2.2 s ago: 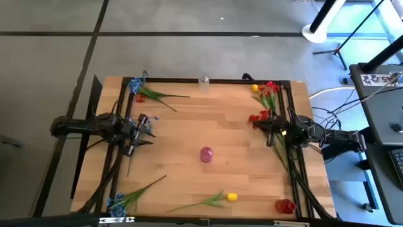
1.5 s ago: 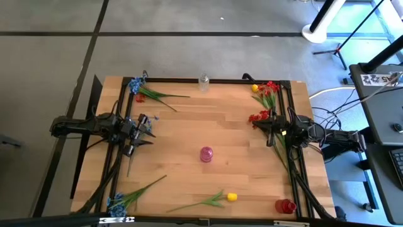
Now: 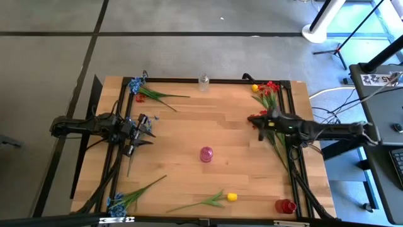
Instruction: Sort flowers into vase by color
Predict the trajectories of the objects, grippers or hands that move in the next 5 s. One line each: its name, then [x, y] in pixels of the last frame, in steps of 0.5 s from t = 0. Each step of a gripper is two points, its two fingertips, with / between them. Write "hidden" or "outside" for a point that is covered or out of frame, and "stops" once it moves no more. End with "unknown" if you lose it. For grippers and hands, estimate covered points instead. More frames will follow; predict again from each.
red flower bunch: [268, 135] [268, 135] [268, 135] [268, 134] [250, 125] [228, 115] [210, 115] [201, 125] [196, 131] [191, 132] [191, 132]
robot's right gripper: [247, 119]/[247, 119] [263, 132]/[268, 127] [263, 140]/[270, 136] [268, 137]/[274, 134] [253, 130]/[253, 130] [214, 115]/[214, 114] [208, 127]/[208, 126] [205, 140]/[206, 134] [231, 135]/[235, 124] [263, 102]/[271, 97] [268, 101]/[276, 98]

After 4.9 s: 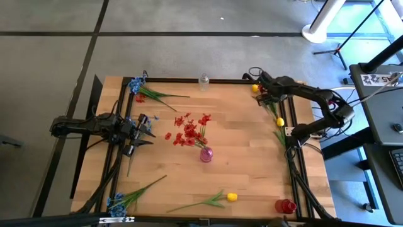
red flower bunch: [271, 103] [271, 103] [269, 103] [254, 106] [244, 128] [237, 127] [231, 121] [225, 114] [222, 119] [220, 128] [218, 136]
robot's right gripper: [269, 100]/[277, 98] [269, 105]/[277, 102] [270, 105]/[271, 105] [255, 102]/[256, 102] [242, 133]/[243, 133] [236, 134]/[242, 130] [234, 130]/[234, 129] [223, 114]/[224, 114] [222, 135]/[222, 134] [219, 139]/[219, 139] [213, 140]/[213, 140]

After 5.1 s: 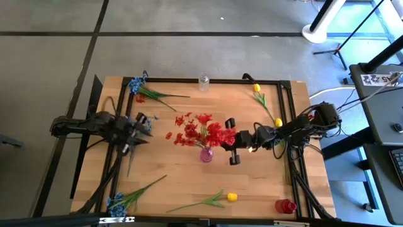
red flower bunch: [218, 138] [207, 140] stops
blue flower bunch: [150, 93] [150, 93] [150, 93] [150, 93] [150, 93] [151, 93] [151, 93] [150, 94] [148, 104] [155, 121] [154, 122]
robot's left gripper: [151, 137]/[148, 142] [143, 138]/[140, 144] [163, 128]/[162, 134] [160, 104]/[162, 105] [158, 99]/[161, 99] [159, 99]/[164, 99] [163, 98]/[165, 103] [162, 101]/[162, 105] [161, 97]/[161, 97] [172, 117]/[173, 118] [163, 103]/[166, 107]
robot's right gripper: [211, 142]/[211, 141] [208, 144]/[208, 143] [212, 143]/[213, 132] [223, 138]/[224, 122] [227, 140]/[230, 125] stops

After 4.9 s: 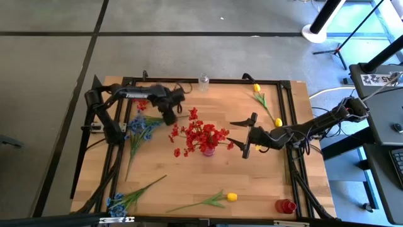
red flower bunch: [156, 99] [156, 99] [156, 102] [156, 101] [148, 94] [140, 94] [151, 109] [170, 121] [182, 120] [191, 80] [193, 68]
robot's left gripper: [165, 109]/[167, 113] [156, 96]/[159, 100] [157, 97]/[160, 102] [161, 100]/[163, 105] [163, 92]/[163, 92] [144, 80]/[144, 81] [156, 109]/[156, 109] [177, 148]/[177, 148] [187, 126]/[187, 126] [200, 91]/[200, 91] [200, 78]/[200, 78]
robot's right gripper: [227, 138]/[230, 124] [227, 135]/[231, 122] [227, 135]/[231, 122] [227, 136]/[231, 122] [228, 138]/[231, 124] [238, 142]/[243, 126] [247, 138]/[251, 123] [241, 148]/[241, 134] [227, 128]/[225, 116] [227, 93]/[228, 83] [206, 75]/[205, 69]

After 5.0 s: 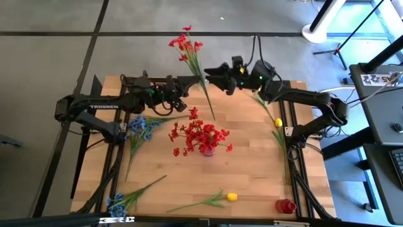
red flower bunch: [193, 68] [196, 74] [198, 73] [201, 65] [225, 91] [248, 116] [262, 140] [246, 155] [241, 163] [228, 154] [216, 145]
robot's left gripper: [200, 78]/[200, 78] [203, 84]/[203, 84] [204, 87]/[204, 87] [201, 80]/[201, 82] [168, 61]/[174, 68] [155, 90]/[156, 99] [163, 136]/[160, 144] [175, 146]/[175, 152] [179, 143]/[180, 149] [188, 138]/[189, 144] [190, 137]/[191, 144]
robot's right gripper: [206, 75]/[205, 69] [201, 74]/[200, 69] [195, 74]/[196, 72] [198, 64]/[198, 64] [206, 56]/[206, 56] [246, 92]/[246, 92] [252, 147]/[252, 147] [233, 158]/[233, 157] [227, 165]/[227, 165] [218, 153]/[218, 152] [212, 143]/[212, 143]

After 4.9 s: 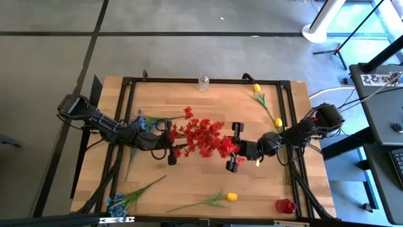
red flower bunch: [191, 134] [191, 135] [190, 132] [195, 130] [198, 129] stops
red flower bunch: [207, 136] [207, 133] [207, 130] [207, 128] stops
red flower bunch: [219, 146] [207, 139] [201, 135] [201, 140] [204, 139] stops
red glass vase: [285, 206] [285, 206] [285, 206] [285, 206] [285, 206] [285, 206] [285, 206] [285, 206] [285, 206] [288, 197] [289, 194]
robot's left gripper: [190, 137]/[191, 144] [191, 134]/[192, 140] [189, 132]/[190, 138] [177, 125]/[179, 131] [176, 118]/[179, 127] [178, 117]/[180, 125] [179, 117]/[181, 126] [182, 121]/[183, 130] [182, 125]/[184, 133] [182, 125]/[184, 133] [178, 114]/[180, 122]
robot's right gripper: [214, 144]/[214, 144] [206, 137]/[206, 137] [202, 136]/[202, 136] [202, 140]/[205, 130] [206, 137]/[210, 124] [210, 135]/[213, 122] [222, 127]/[225, 113] [248, 90]/[257, 87] [253, 96]/[260, 94] [255, 93]/[262, 91] [259, 94]/[260, 94]

